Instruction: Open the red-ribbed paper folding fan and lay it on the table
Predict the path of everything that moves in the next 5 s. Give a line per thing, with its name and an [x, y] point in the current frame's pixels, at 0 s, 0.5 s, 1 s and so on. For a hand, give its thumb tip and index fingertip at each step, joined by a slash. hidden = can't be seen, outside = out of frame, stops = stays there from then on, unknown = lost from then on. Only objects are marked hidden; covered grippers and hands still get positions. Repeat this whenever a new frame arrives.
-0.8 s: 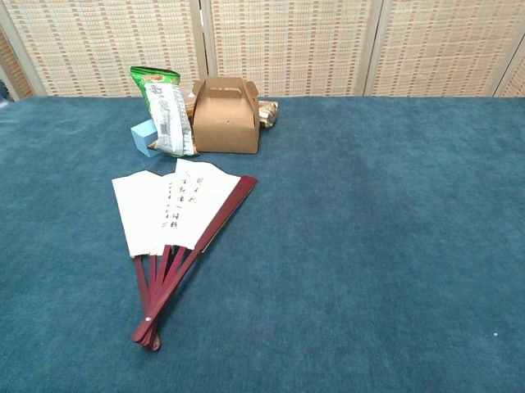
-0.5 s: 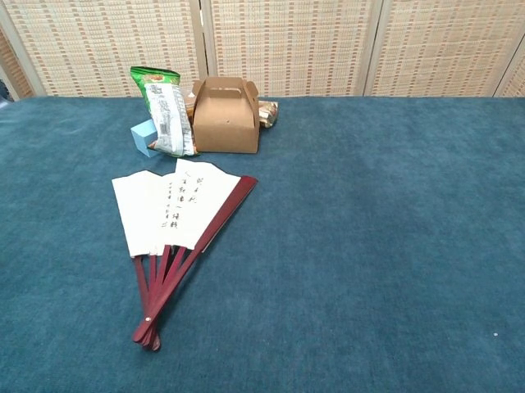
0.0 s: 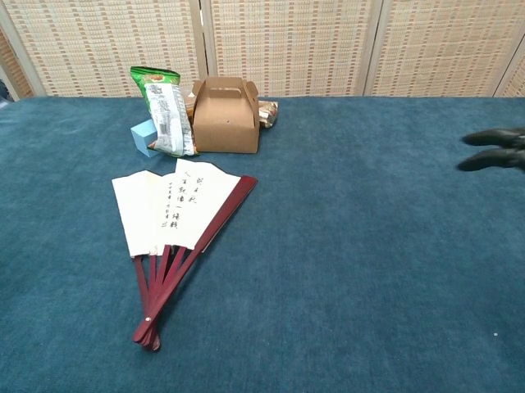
red-ribbed paper folding fan: [171, 231] [171, 231] [171, 231] [168, 229] [162, 227] [162, 223] [143, 157] [123, 99] [98, 87] [79, 91] [107, 74]
left robot hand: outside outside outside outside outside outside outside outside [68, 168]/[62, 147] [80, 146]/[60, 140] [62, 134]/[50, 124]
right robot hand: [517, 233]/[457, 167] [277, 269]/[244, 218] [240, 255]/[221, 220] [210, 243]/[194, 216] [202, 245]/[188, 222] [198, 229]/[190, 219] [174, 140]/[167, 128] [149, 64]/[143, 49] [111, 49]/[108, 26] [84, 58]/[81, 22] [136, 27]/[133, 0]

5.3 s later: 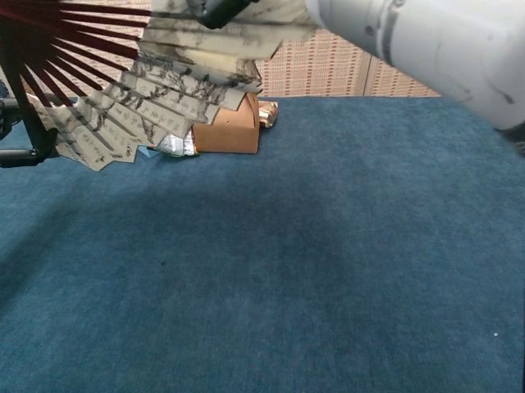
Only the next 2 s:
red-ribbed paper folding fan: [133, 64] [181, 86] [208, 136] [247, 200] [272, 233]
left robot hand: [54, 131]/[43, 116] [39, 140]/[39, 126] [28, 169]/[47, 149] [34, 209]/[59, 161] [35, 219]/[58, 160]
right robot hand: [194, 4]/[190, 0] [261, 33]/[252, 22] [325, 110]/[313, 101] [375, 199]/[356, 186] [445, 251]/[420, 216]

